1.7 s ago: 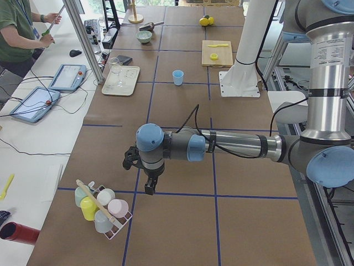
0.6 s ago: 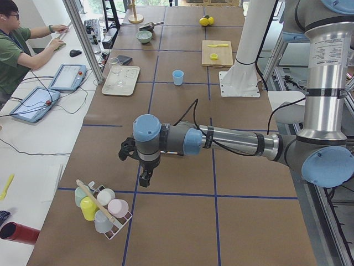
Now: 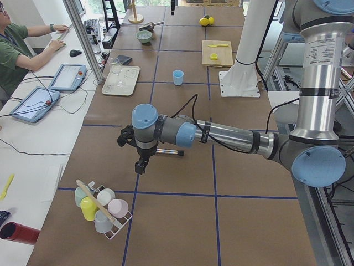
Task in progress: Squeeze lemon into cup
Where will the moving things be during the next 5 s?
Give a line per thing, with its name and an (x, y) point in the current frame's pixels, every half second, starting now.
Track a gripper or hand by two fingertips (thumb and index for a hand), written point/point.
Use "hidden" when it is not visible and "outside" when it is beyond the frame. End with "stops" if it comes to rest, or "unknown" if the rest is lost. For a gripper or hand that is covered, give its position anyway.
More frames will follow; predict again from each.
hand (person's left) on the left: (65, 29)/(69, 28) (65, 28)/(68, 27) (65, 27)/(68, 26) (64, 27)/(67, 25) (64, 26)/(67, 24) (79, 24)/(83, 22) (88, 23)/(94, 20) outside outside (44, 48)/(47, 47) (44, 48)/(47, 47)
hand (person's right) on the right: (60, 40)/(66, 43) (67, 44)/(73, 47) (74, 48)/(80, 51) stops
robot's left gripper: (143, 172)/(153, 155) (144, 164)/(152, 148) stops
robot's right gripper: (172, 17)/(172, 12) (177, 26)/(179, 23) (192, 37)/(192, 32) (204, 51)/(204, 45) (210, 57)/(209, 51) (211, 60)/(210, 54) (211, 61)/(211, 55) (212, 61)/(212, 55) (212, 61)/(212, 57) (212, 60)/(212, 56) (212, 56)/(211, 53)

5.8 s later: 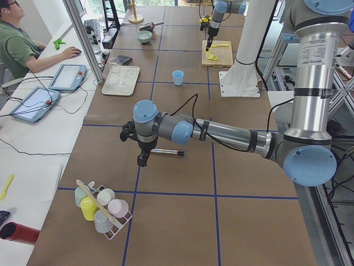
lemon slice: (208, 53) (203, 54) (197, 54) (191, 56) (181, 64) (173, 70) (175, 71) (177, 70) hidden hidden hidden
robot's left gripper: (145, 165)/(153, 149) (145, 165)/(153, 149) (145, 165)/(153, 149) (144, 165)/(153, 149) (144, 165)/(153, 149) (144, 165)/(153, 149) (144, 165)/(153, 149) (144, 165)/(153, 149) (144, 165)/(153, 149) (141, 159)/(149, 144) (151, 150)/(157, 136)
robot's right gripper: (206, 52)/(206, 51) (204, 52)/(204, 50) (200, 52)/(200, 50) (188, 55)/(189, 54) (174, 64)/(175, 62) (171, 72)/(172, 70) (172, 72)/(174, 70) (174, 72)/(176, 68) (174, 72)/(177, 68) (176, 65)/(179, 58) (170, 49)/(171, 42)

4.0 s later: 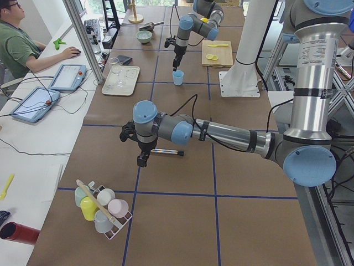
steel muddler with black tip: (165, 152) (165, 152) (165, 152) (165, 152) (165, 152) (165, 152) (165, 152) (165, 152) (162, 148) (156, 141) (144, 122)
robot's left gripper: (144, 165)/(153, 149) (142, 160)/(149, 144) (150, 150)/(156, 135) (158, 156)/(163, 143) (158, 156)/(162, 143) (158, 156)/(162, 143) (159, 157)/(162, 145) (159, 157)/(162, 147) (160, 154)/(161, 150) (153, 145)/(154, 141) (137, 125)/(139, 122)
robot's right gripper: (174, 72)/(177, 68) (176, 66)/(179, 59) (170, 50)/(172, 43) (165, 38)/(165, 31) (164, 32)/(164, 27) stops

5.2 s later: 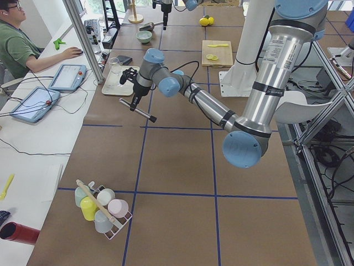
steel muddler with black tip: (138, 110) (143, 91) (148, 73) (153, 57) (159, 56) (166, 54) (172, 53) (172, 57) (173, 61) (174, 64) (175, 65)
hand (person's right) on the right: (77, 49)/(83, 52) (77, 49)/(83, 51) (76, 49)/(83, 51) (74, 48)/(80, 50) (59, 45)/(64, 47) (44, 42)/(48, 44) (30, 40)/(33, 40) outside outside outside outside
robot's left gripper: (132, 110)/(133, 107) (135, 82)/(137, 79) (141, 63)/(144, 61) (148, 54)/(151, 51) (158, 48)/(160, 45) (167, 48)/(168, 45) (169, 52)/(170, 50) (169, 56)/(171, 54) (169, 59)/(171, 57) (170, 64)/(172, 61) (172, 64)/(173, 62)
robot's right gripper: (164, 32)/(165, 26) (165, 32)/(165, 27) (166, 28)/(166, 23) (167, 16)/(168, 11) (168, 8)/(168, 4) stops

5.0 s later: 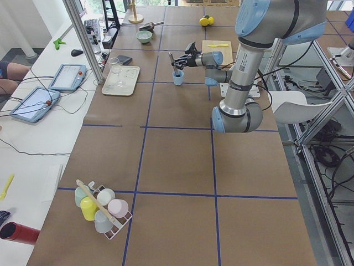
steel muddler with black tip: (175, 66) (176, 54) (175, 49) (170, 61) (167, 75) (168, 92) (169, 110) (169, 124) (169, 131) (168, 137) (167, 146)
hand (person's left) on the left: outside outside (21, 54)/(24, 54) (26, 56)/(30, 55) (33, 55)/(37, 54) (44, 50)/(48, 50) (55, 46)/(59, 47) (64, 42)/(68, 44) stops
robot's left gripper: (172, 64)/(173, 62) (173, 52)/(175, 50) (171, 43)/(173, 41) (161, 53)/(164, 51) (162, 75)/(165, 73) (165, 92)/(167, 89) (168, 109)/(169, 107) (162, 129)/(163, 127) (162, 137)/(163, 135) (163, 142)/(164, 139) (162, 144)/(163, 139)

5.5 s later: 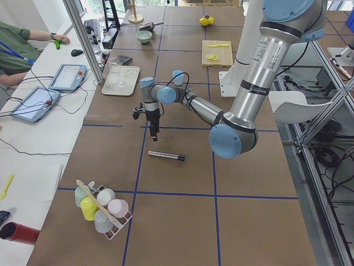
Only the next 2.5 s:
robot's left gripper: (155, 141)/(158, 133) (137, 138)/(142, 127) (128, 154)/(136, 139) (134, 194)/(143, 175) (145, 211)/(153, 191) (144, 208)/(152, 188)

